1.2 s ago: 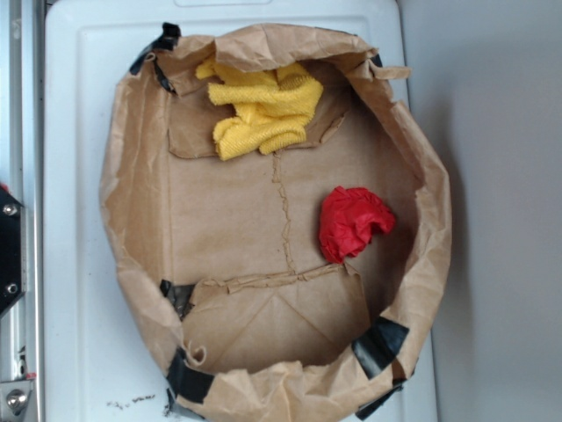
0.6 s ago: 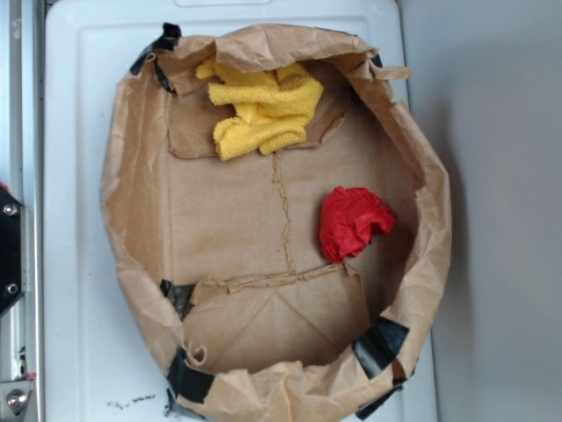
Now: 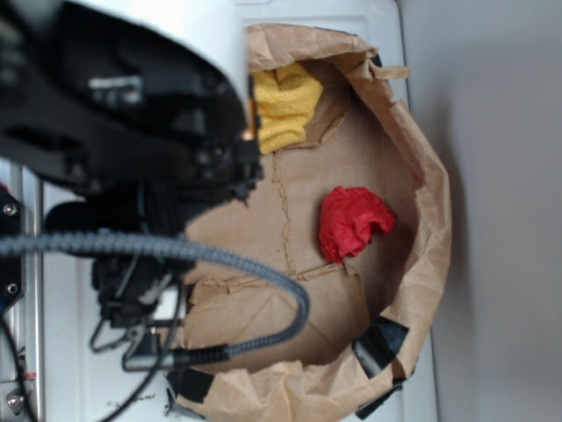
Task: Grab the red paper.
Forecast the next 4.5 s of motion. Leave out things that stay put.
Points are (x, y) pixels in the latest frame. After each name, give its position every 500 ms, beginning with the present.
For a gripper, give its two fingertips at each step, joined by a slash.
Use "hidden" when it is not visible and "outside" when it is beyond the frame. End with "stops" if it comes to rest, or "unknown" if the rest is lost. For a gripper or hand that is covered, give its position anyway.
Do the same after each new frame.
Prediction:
crumpled red paper: (354, 223) (354, 223) (354, 223) (354, 223) (354, 223) (356, 227) (365, 243) (375, 234) (374, 224) (324, 215)
black robot gripper: (176, 84)/(162, 286) (161, 85)/(150, 285) (203, 111)/(196, 289) (280, 144)/(279, 291) (299, 166)/(295, 291) (306, 182)/(299, 290) (332, 186)/(324, 289) (353, 172)/(350, 275) (363, 171)/(361, 254) (311, 176)/(303, 238)

